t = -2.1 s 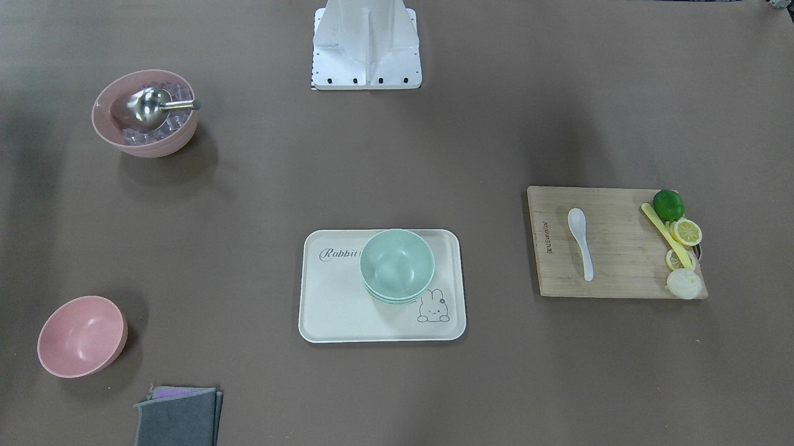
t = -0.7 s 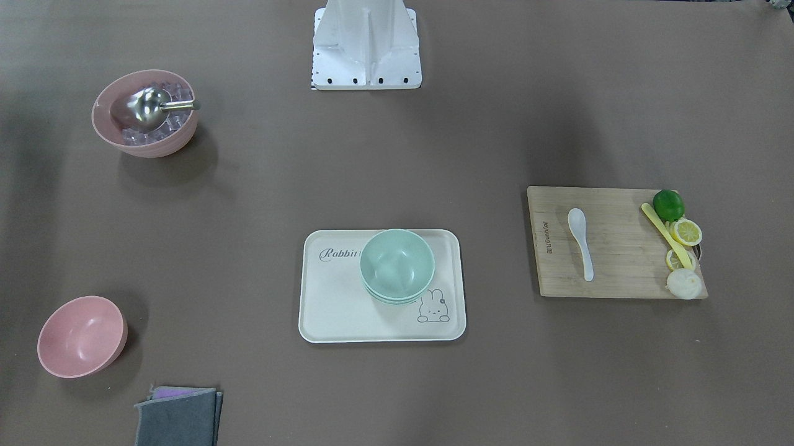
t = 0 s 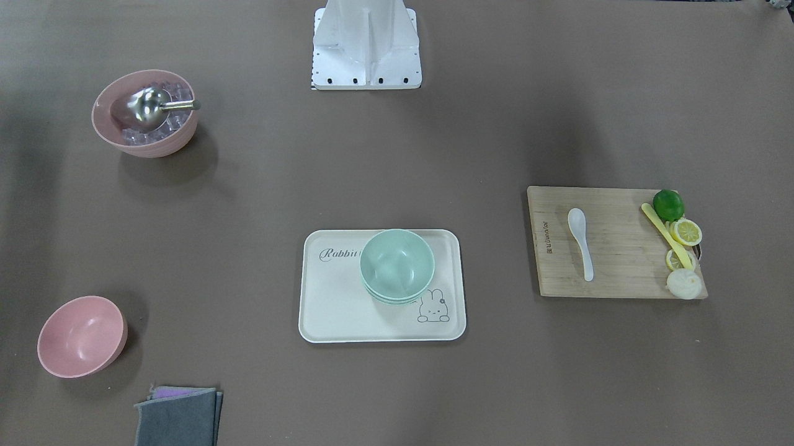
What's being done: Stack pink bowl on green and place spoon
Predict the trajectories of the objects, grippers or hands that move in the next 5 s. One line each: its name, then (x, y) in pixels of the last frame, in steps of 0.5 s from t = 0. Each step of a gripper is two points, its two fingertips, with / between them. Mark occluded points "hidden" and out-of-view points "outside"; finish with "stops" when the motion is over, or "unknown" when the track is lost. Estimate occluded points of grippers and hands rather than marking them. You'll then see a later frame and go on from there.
empty pink bowl: (82, 337) (82, 337) (82, 337) (82, 337) (82, 337) (82, 337) (82, 337) (82, 337) (83, 342) (84, 350) (87, 358)
robot's left gripper: outside outside outside outside outside outside outside outside outside outside (745, 249)/(704, 252)
robot's right gripper: outside outside outside outside outside outside (38, 329)/outside (63, 328)/(16, 329) (58, 329)/(46, 329) (62, 339)/(60, 338) (55, 353)/(53, 353)

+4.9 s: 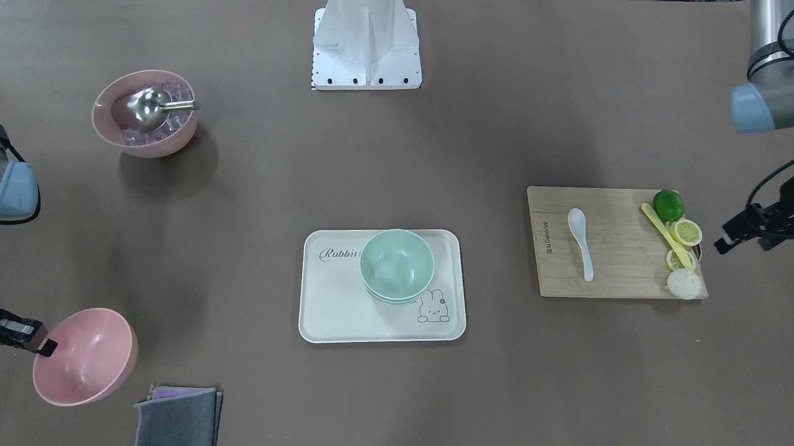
empty pink bowl: (86, 357) (94, 368) (120, 364) (147, 357) (165, 349) (183, 341) (194, 335) (195, 335) (201, 330) (256, 314) (349, 289)
white soup spoon: (581, 240) (581, 240) (581, 240) (581, 240) (581, 240) (581, 240) (581, 241) (583, 241) (595, 238) (611, 235) (625, 233)
robot's left gripper: (761, 247)/(720, 250) (666, 247)/(622, 253) (605, 236)/(562, 242) (597, 247)/(557, 250) (601, 251)/(564, 252) (601, 251)/(569, 251) (599, 252)/(573, 253) (591, 255)/(577, 256) (589, 252)/(581, 252) (624, 250)/(617, 250) (629, 250)/(622, 250)
robot's right gripper: (54, 351)/(52, 350) (62, 361)/(60, 360) (77, 361)/(75, 361) (114, 349)/(112, 348) (143, 338)/(141, 337) (159, 331)/(157, 331) (162, 329)/(160, 328) (162, 328)/(160, 328) (165, 324)/(163, 324) (200, 319)/(198, 319) (311, 291)/(309, 290)

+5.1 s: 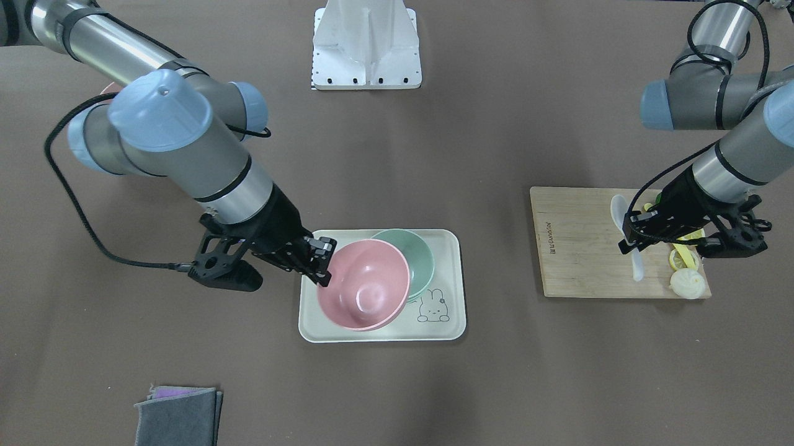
empty pink bowl: (363, 285) (380, 274) (396, 263) stops
white soup spoon: (628, 233) (628, 236) (628, 239) (628, 240) (629, 241) (629, 242) (587, 241) (542, 240) (493, 241) (418, 262) (406, 271)
robot's left gripper: (629, 250)/(622, 250) (629, 253)/(622, 253) (630, 255)/(622, 255) (630, 256)/(622, 256) (630, 256)/(623, 257) (630, 257)/(623, 257) (631, 257)/(623, 257) (599, 263)/(591, 263) (491, 258)/(483, 257) (421, 275)/(413, 274) (406, 273)/(397, 271)
robot's right gripper: (324, 284)/(322, 284) (356, 267)/(353, 267) (362, 260)/(360, 260) (366, 255)/(364, 255) (368, 254)/(366, 253) (369, 254)/(366, 254) (379, 255)/(356, 255) (363, 273)/(315, 275) (269, 299)/(219, 303) (179, 306)/(129, 314) (159, 309)/(110, 316)

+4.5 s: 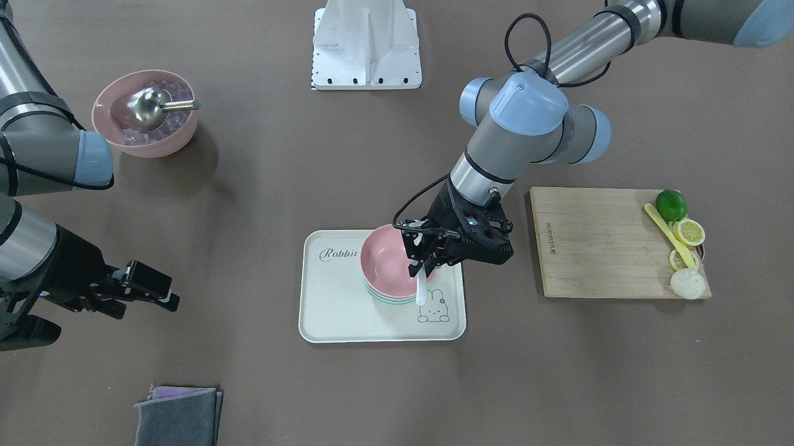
white soup spoon: (416, 263) (406, 271) (400, 278) stops
robot's left gripper: (421, 275)/(412, 274) (405, 273)/(397, 271) (414, 275)/(386, 269) (469, 267)/(423, 257) (629, 257)/(578, 251) outside/(737, 236) outside/(778, 215) outside outside stops
robot's right gripper: (178, 306)/(129, 314) (159, 309)/(109, 316) (143, 304)/(94, 311) (75, 323)/(19, 329) outside outside outside outside outside outside outside

